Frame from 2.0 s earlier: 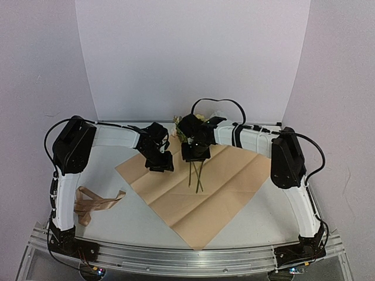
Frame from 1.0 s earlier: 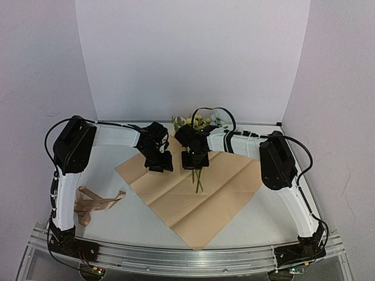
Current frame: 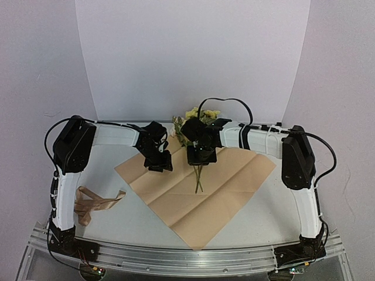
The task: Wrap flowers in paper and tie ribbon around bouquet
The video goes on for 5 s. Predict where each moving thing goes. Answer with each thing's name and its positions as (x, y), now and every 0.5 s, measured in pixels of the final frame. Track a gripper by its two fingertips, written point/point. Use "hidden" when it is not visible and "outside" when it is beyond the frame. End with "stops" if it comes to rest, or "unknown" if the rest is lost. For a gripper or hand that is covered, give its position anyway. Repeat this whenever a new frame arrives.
yellow flower stem: (201, 132) (199, 137) stops
left gripper: (162, 172)/(172, 171) (162, 172)/(172, 171) (162, 172)/(172, 171) (158, 168)/(169, 165) (147, 192)/(161, 186) (153, 224)/(165, 213) (168, 230)/(176, 220) (181, 226)/(186, 220) (190, 227)/(193, 224) (196, 231)/(198, 229) (202, 231)/(204, 229)
right gripper: (196, 166)/(200, 166) (195, 173)/(199, 173) (190, 176)/(205, 176) (202, 179)/(221, 182) (221, 193)/(240, 201) (229, 200)/(245, 210) (229, 197)/(246, 208) (230, 194)/(247, 205) (224, 190)/(237, 198) (214, 189)/(223, 192) (218, 199)/(225, 200)

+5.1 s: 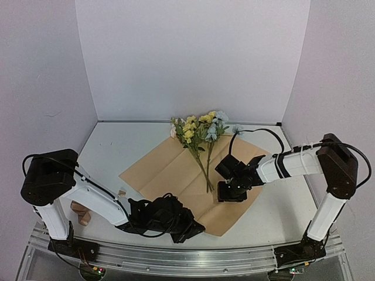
tan and green wrapping paper: (200, 179) (200, 179) (198, 176) (198, 172) (199, 169) (199, 167) (199, 168) stops
left gripper: (203, 231)/(205, 228) (202, 230)/(204, 228) (203, 215)/(205, 212) (197, 192)/(199, 189) (194, 176)/(196, 172) (193, 167)/(195, 164) (201, 178)/(203, 175) (203, 182)/(205, 180) (203, 183)/(205, 180) (202, 183)/(205, 180) (197, 183)/(204, 176)
right gripper: (219, 201)/(226, 201) (223, 193)/(230, 193) (223, 192)/(230, 191) (228, 181)/(237, 182) (227, 167)/(240, 169) (222, 156)/(239, 158) (214, 167)/(229, 171) (210, 175)/(225, 179) (208, 178)/(217, 181) (208, 178)/(211, 180) (211, 175)/(213, 177)

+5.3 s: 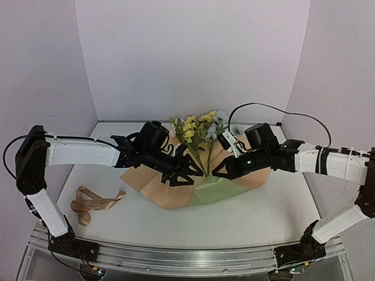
left gripper: (193, 184)/(203, 174) (178, 194)/(187, 186) (171, 200)/(180, 194) (163, 193)/(172, 187) (157, 174)/(168, 168) (171, 170)/(182, 164) (185, 180)/(194, 175) stops
right gripper: (212, 173)/(214, 175) (211, 172)/(213, 174) (212, 167)/(214, 169) (211, 156)/(213, 159) (208, 147)/(210, 149) (205, 146)/(208, 148) (205, 144)/(211, 146) (211, 154)/(224, 155) (221, 179)/(232, 180) (222, 190)/(232, 192) (220, 192)/(230, 194)

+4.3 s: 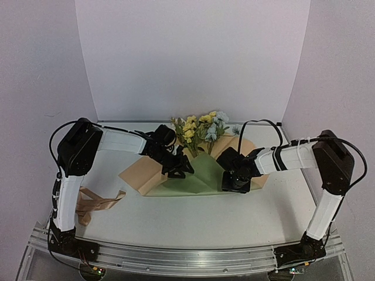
left gripper: (185, 177)/(194, 172) (186, 178)/(194, 173) (187, 174)/(196, 169) (188, 173)/(196, 167) (187, 174)/(197, 169) (183, 191)/(193, 187) (183, 195)/(192, 191) (181, 194)/(190, 190) (180, 193)/(188, 188) (179, 193)/(187, 188) (177, 192)/(184, 187)
right gripper: (223, 190)/(233, 191) (221, 191)/(231, 193) (213, 192)/(223, 193) (203, 196)/(213, 196) (199, 191)/(210, 191) (203, 188)/(213, 189) (204, 186)/(214, 187) (204, 190)/(214, 191) (205, 194)/(215, 195) (207, 194)/(217, 195) (220, 188)/(230, 190)

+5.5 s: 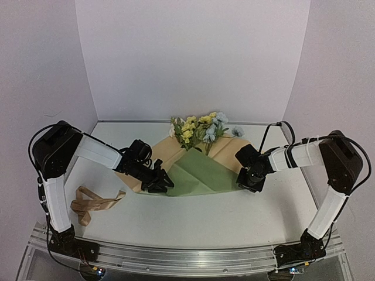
left gripper: (167, 191)/(174, 186) (160, 193)/(167, 187) (159, 193)/(166, 187) (151, 194)/(158, 189) (137, 196)/(144, 191) (161, 192)/(169, 188) (182, 188)/(191, 186) (184, 187)/(193, 185) stops
right gripper: (238, 185)/(246, 188) (241, 184)/(249, 188) (224, 183)/(233, 187) (219, 184)/(228, 187) (222, 185)/(231, 190) (231, 191)/(242, 196) (239, 194)/(251, 201) (242, 189)/(252, 199) (244, 183)/(252, 196) (242, 182)/(250, 194) (242, 182)/(248, 192)

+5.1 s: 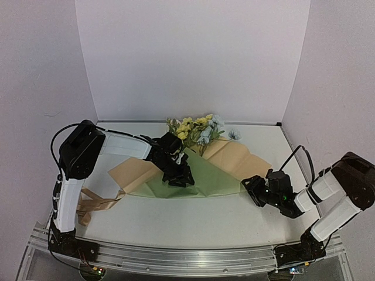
tan and green wrapping paper: (190, 169) (190, 169) (190, 169) (191, 170) (193, 171) (193, 172) (190, 172) (190, 172) (187, 172) (185, 172) (180, 173)
yellow flower stem: (190, 141) (190, 141) (190, 141) (193, 142) (195, 144) stops
blue flower stem: (209, 141) (209, 141) (209, 141) (212, 142) stops
left gripper: (186, 187)/(194, 184) (186, 187)/(195, 184) (186, 186)/(195, 184) (200, 189)/(207, 186) (213, 192)/(220, 188) (221, 195)/(227, 191) (224, 196)/(229, 192) (226, 192)/(229, 189) (210, 179)/(213, 176) (179, 195)/(181, 192) (182, 195)/(184, 192)
right gripper: (241, 182)/(248, 192) (240, 183)/(246, 191) (241, 184)/(243, 186) (244, 184)/(246, 186) (247, 183)/(249, 186) (247, 182)/(248, 185) (243, 180)/(244, 183) (242, 180)/(243, 183) (238, 180)/(238, 182) (227, 178)/(227, 180) (204, 179)/(205, 182)

